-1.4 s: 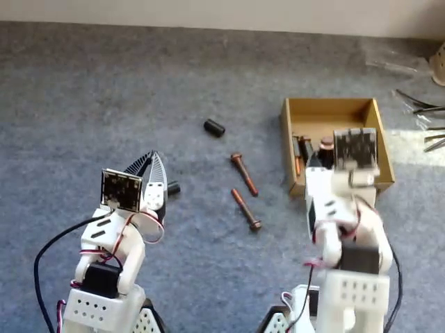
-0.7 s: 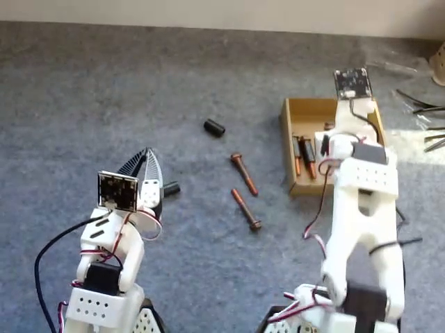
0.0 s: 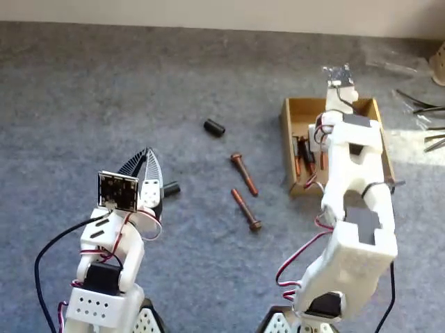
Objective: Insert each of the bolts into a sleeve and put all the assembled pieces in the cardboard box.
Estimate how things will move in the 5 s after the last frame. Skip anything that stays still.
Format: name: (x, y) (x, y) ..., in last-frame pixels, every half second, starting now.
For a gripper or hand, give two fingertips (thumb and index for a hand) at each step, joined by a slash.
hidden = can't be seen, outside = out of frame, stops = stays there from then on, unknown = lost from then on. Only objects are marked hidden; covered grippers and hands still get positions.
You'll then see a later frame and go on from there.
left gripper: (147, 148)/(150, 148) (147, 148)/(150, 148) (147, 148)/(150, 148) (147, 148)/(150, 148) (116, 143)/(119, 144) (104, 144)/(107, 145) stops
right gripper: (316, 144)/(329, 143) (314, 140)/(328, 139) (311, 137)/(326, 134) (306, 125)/(323, 122) (273, 126)/(289, 121) (262, 120)/(278, 114) (258, 117)/(272, 110) (254, 116)/(267, 107) (251, 115)/(263, 105) (252, 115)/(265, 106) (254, 116)/(267, 108)

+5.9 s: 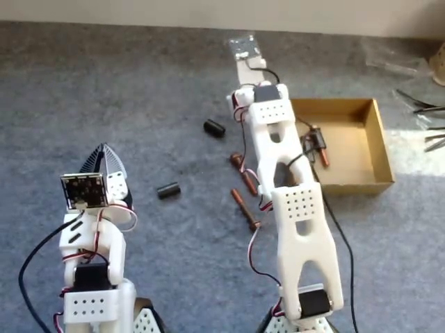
left gripper: (102, 143)/(106, 143) (102, 143)/(106, 143) (102, 143)/(106, 143) (98, 142)/(102, 142) (92, 142)/(96, 142) stops
right gripper: (250, 125)/(265, 121) (252, 115)/(266, 112) (247, 114)/(262, 111) (225, 118)/(239, 114) (197, 123)/(212, 117) (195, 125)/(209, 119) (226, 122)/(241, 118) (234, 124)/(247, 117) (234, 126)/(247, 117) (233, 128)/(246, 122) (231, 130)/(245, 126)

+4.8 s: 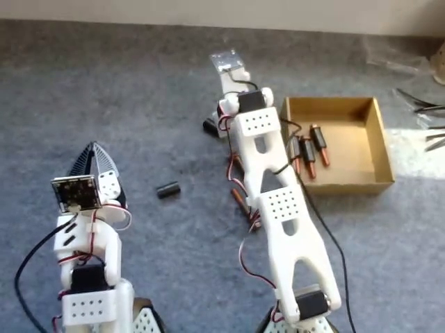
right gripper: (231, 130)/(245, 126) (231, 130)/(245, 127) (237, 116)/(251, 113) (253, 81)/(268, 78) (261, 60)/(277, 56) (244, 87)/(258, 81) (244, 94)/(259, 90) (246, 104)/(260, 102) (247, 114)/(262, 114) (214, 112)/(229, 111) (183, 119)/(198, 116)
human hand: outside outside outside outside (287, 325)/(306, 292) (263, 326)/(277, 295) outside outside outside outside outside

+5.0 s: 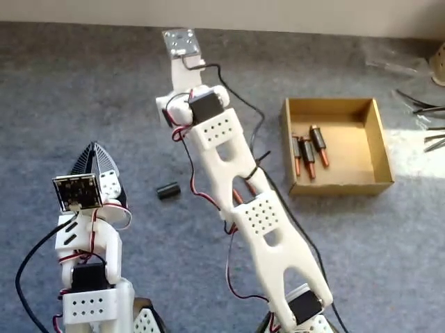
right gripper: (183, 119)/(198, 116) (188, 123)/(203, 121) (201, 122)/(216, 120) (206, 133)/(220, 131) (206, 133)/(220, 131) (200, 119)/(215, 114) (203, 126)/(216, 117) (206, 133)/(216, 120) (209, 138)/(217, 123) stops

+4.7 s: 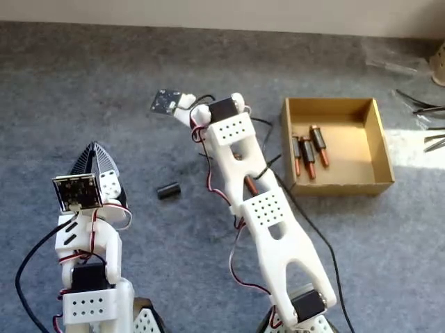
right gripper: (209, 139)/(216, 123) (205, 140)/(212, 124) (200, 141)/(205, 125) (206, 140)/(212, 123) (207, 140)/(213, 124) (204, 141)/(210, 125) (201, 141)/(207, 127) (199, 141)/(205, 128) (198, 141)/(203, 129) (198, 140)/(203, 129) (198, 137)/(204, 126)

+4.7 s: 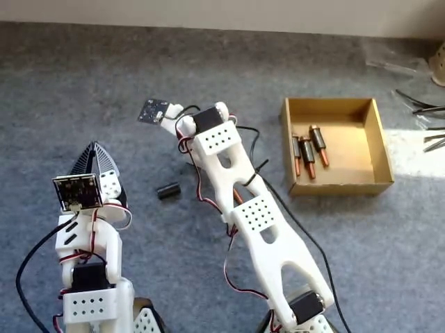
black sleeve: hidden hidden hidden hidden hidden hidden (225, 56) (250, 97) (275, 139) (281, 159) (282, 173)
left gripper: (92, 142)/(96, 142) (92, 142)/(96, 142) (92, 142)/(96, 142) (92, 142)/(96, 142) (92, 142)/(96, 142) (92, 142)/(96, 142) (96, 142)/(100, 142) (115, 146)/(118, 146) (133, 149)/(137, 150) (149, 142)/(152, 143) (164, 132)/(167, 133)
right gripper: (198, 140)/(203, 129) (198, 134)/(204, 124) (197, 128)/(206, 119) (197, 122)/(207, 114) (202, 99)/(215, 90) (207, 75)/(224, 66) (216, 64)/(235, 55) (240, 104)/(261, 95) (264, 143)/(286, 136) (271, 162)/(291, 156) (273, 176)/(291, 172)

